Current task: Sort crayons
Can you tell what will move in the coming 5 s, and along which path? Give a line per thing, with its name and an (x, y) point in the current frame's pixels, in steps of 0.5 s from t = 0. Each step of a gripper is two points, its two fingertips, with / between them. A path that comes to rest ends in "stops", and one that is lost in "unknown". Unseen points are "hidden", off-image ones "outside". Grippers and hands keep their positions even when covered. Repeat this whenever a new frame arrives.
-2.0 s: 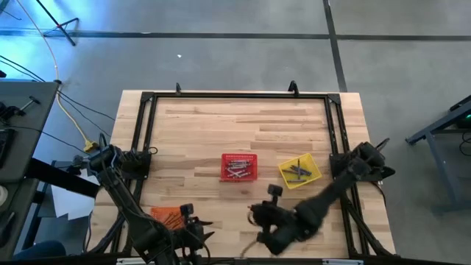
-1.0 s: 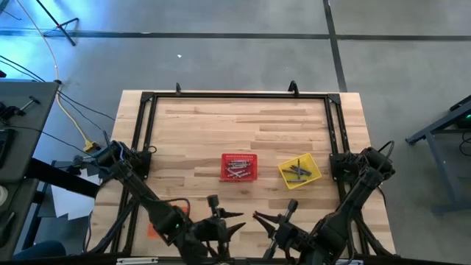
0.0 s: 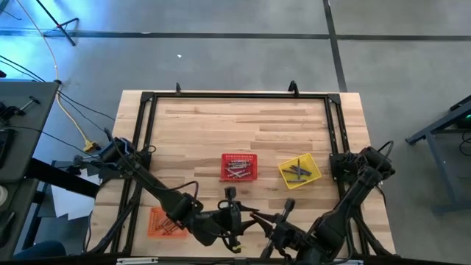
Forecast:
brown crayon: (252, 214) (250, 213) (248, 213) hidden hidden hidden hidden hidden hidden (169, 221) (169, 221)
robot's left gripper: (260, 212)/(260, 220) (260, 214)/(260, 215) (251, 213)/(251, 213) (195, 222)/(196, 222) (176, 220)/(176, 220) (177, 222)/(178, 223) (177, 218)/(180, 222) (201, 209)/(203, 214) (214, 188)/(216, 192) (217, 192)/(219, 197) (216, 193)/(217, 198)
robot's right gripper: (252, 212)/(252, 212) (251, 214)/(251, 213) (253, 218)/(256, 211) (268, 239)/(269, 230) (265, 230)/(267, 223) (262, 225)/(264, 218) (260, 222)/(262, 216) (260, 222)/(262, 215) (262, 220)/(264, 213) stops

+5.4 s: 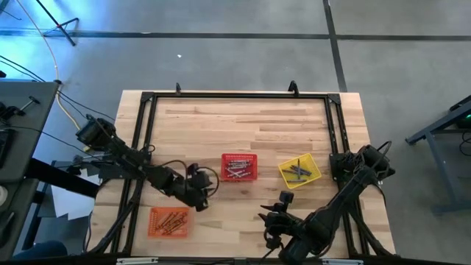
robot's left gripper: (213, 185)/(214, 190) (215, 176)/(216, 180) (219, 174)/(220, 178) (217, 178)/(217, 182) (218, 180)/(219, 185) (220, 179)/(221, 183) (221, 179)/(222, 183) (221, 178)/(222, 182) (222, 177)/(222, 182) (228, 181)/(229, 185) (226, 184)/(226, 184)
robot's right gripper: (259, 212)/(261, 206) (256, 203)/(258, 197) (256, 202)/(258, 196) (255, 200)/(257, 194) stops

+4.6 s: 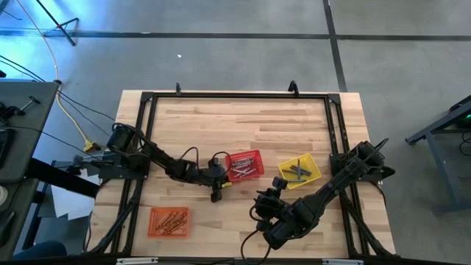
brown crayon: (230, 181) (222, 182) (204, 193) (179, 211) (168, 219) (167, 221) hidden hidden hidden hidden hidden
robot's left gripper: (228, 181)/(229, 185) (226, 184)/(226, 184) (221, 186)/(221, 186) (188, 219)/(188, 219) (166, 220)/(166, 220) (164, 221)/(166, 223) (179, 236)/(177, 240) stops
robot's right gripper: (255, 197)/(257, 192) (255, 197)/(257, 191) (255, 197)/(257, 191) (255, 199)/(257, 193) (256, 202)/(259, 196) (258, 208)/(261, 202) (260, 212)/(261, 205) (262, 214)/(264, 207) (266, 212)/(269, 204) (266, 213)/(269, 205) (284, 252)/(282, 244)

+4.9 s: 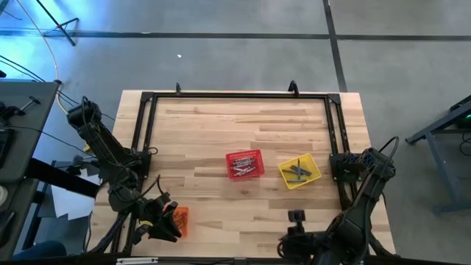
robot's right gripper: (279, 246)/(278, 238) (284, 241)/(280, 234) (286, 208)/(282, 202) (291, 177)/(289, 171) (292, 159)/(292, 154) (291, 145)/(292, 140) (292, 139)/(294, 135) (294, 134)/(296, 129) (296, 130)/(298, 125) (300, 126)/(302, 121) (300, 126)/(302, 121)

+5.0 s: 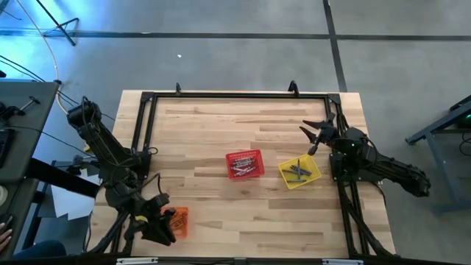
robot's left gripper: (173, 244)/(169, 246) (175, 244)/(170, 247) (175, 243)/(170, 246) (195, 179)/(195, 184) (194, 156)/(193, 160) (187, 151)/(186, 156) (178, 146)/(177, 151) (177, 137)/(177, 143) (183, 138)/(184, 143) stops

